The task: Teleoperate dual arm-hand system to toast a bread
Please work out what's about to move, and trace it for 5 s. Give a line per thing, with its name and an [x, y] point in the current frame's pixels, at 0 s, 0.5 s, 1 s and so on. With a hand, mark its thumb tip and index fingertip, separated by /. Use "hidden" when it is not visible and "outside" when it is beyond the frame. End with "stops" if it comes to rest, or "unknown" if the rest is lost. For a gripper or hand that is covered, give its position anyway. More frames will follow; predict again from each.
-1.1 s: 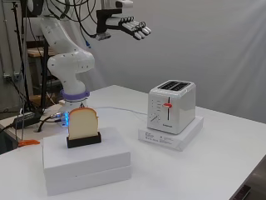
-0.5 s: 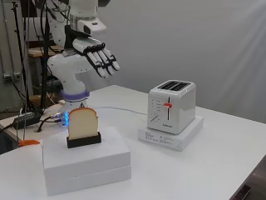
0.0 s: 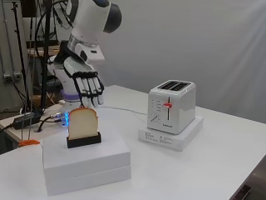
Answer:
slice of bread: [83, 125] [86, 123] [117, 102] [188, 63] [185, 68] [178, 75] [179, 79] [179, 87] [179, 87] [179, 87] [178, 96]
red toaster lever: [168, 105] [168, 105] [168, 105] [168, 105] [168, 105] [168, 105] [168, 105] [168, 105] [168, 105] hidden [167, 120]
white and black robot hand: [90, 97]/[101, 103] [88, 114]/[91, 123] [117, 92]/[125, 92] [183, 59]/[196, 61] [179, 63]/[193, 65] [173, 72]/[187, 74] [178, 72]/[193, 75] [179, 74]/[189, 79] [156, 97]/[155, 117] [174, 105]/[178, 126] [170, 117]/[172, 143]

